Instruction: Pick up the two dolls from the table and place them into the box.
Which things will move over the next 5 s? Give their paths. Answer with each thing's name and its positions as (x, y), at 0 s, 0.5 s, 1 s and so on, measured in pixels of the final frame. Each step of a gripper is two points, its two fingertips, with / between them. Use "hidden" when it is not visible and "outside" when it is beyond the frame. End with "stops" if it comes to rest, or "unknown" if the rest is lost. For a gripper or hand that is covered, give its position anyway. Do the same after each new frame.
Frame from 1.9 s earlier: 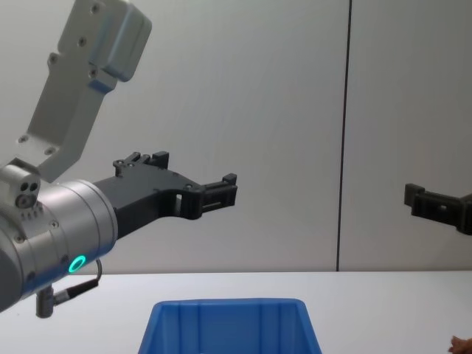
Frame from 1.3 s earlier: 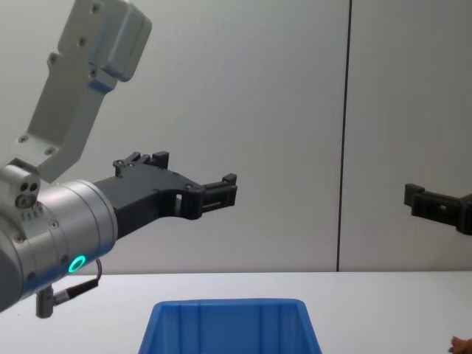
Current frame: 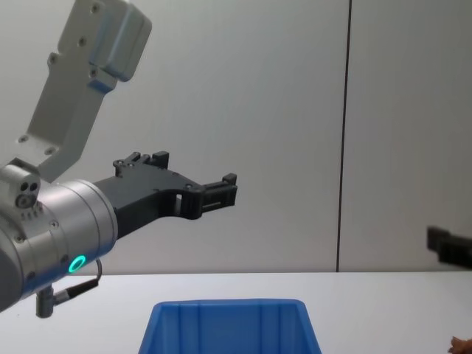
brown toy lion: (468, 353) (468, 353) (468, 353) (468, 353) (462, 353) (468, 343) (444, 274) (391, 224) (314, 216) (239, 300) hidden
right gripper: (433, 238)/(471, 223) outside outside outside outside outside (420, 283)/(442, 277) (377, 261)/(397, 255) (301, 252)/(317, 246) (240, 275)/(267, 263) (215, 286)/(264, 269)

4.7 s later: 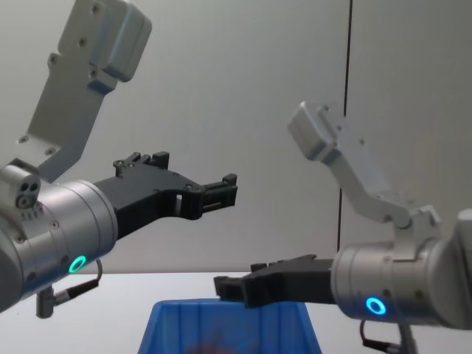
right gripper: (220, 287)/(256, 272) (212, 286)/(269, 266) (280, 249)/(337, 235) (354, 303)/(410, 291) (417, 353)/(471, 347) outside outside outside outside outside outside

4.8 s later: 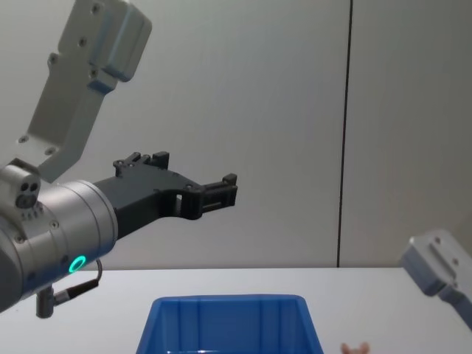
pink toy pig: (366, 353) (355, 317) (345, 279) (334, 242) (281, 262) (230, 353) hidden hidden hidden hidden hidden
left gripper: (232, 184)/(163, 161) (232, 184)/(163, 161) (232, 184)/(163, 161) (232, 184)/(163, 161) (232, 184)/(163, 161) (232, 184)/(163, 161) (232, 184)/(163, 161) (232, 184)/(163, 161) (202, 207)/(131, 185) (143, 268)/(67, 248) (97, 337)/(18, 321)
right gripper: outside outside outside (323, 248)/(347, 235) (275, 252)/(303, 239) (237, 289)/(277, 271) (238, 298)/(291, 278) (303, 257)/(355, 239) (398, 224)/(437, 209) outside outside

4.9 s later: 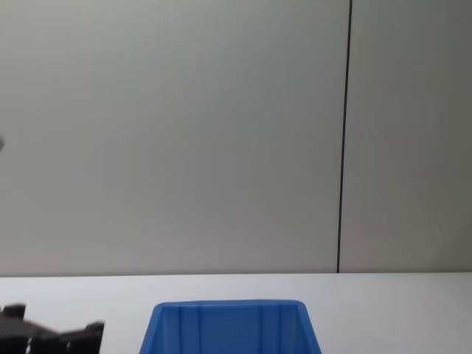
blue toy figure: hidden hidden hidden hidden hidden hidden hidden hidden hidden (72, 323) (122, 270)
left gripper: (97, 333)/(17, 315) (96, 353)/(24, 343) outside outside outside outside outside outside outside (92, 336)/(64, 327) (139, 278)/(112, 268)

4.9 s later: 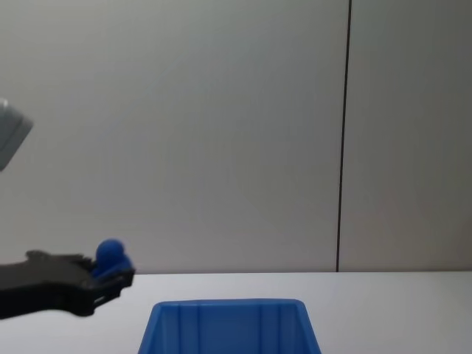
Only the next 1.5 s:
blue toy figure: (111, 264) (166, 294) (221, 324) (276, 353)
left gripper: (130, 277)/(103, 268) (177, 284)/(147, 268) (223, 292)/(191, 268) (270, 299)/(235, 268)

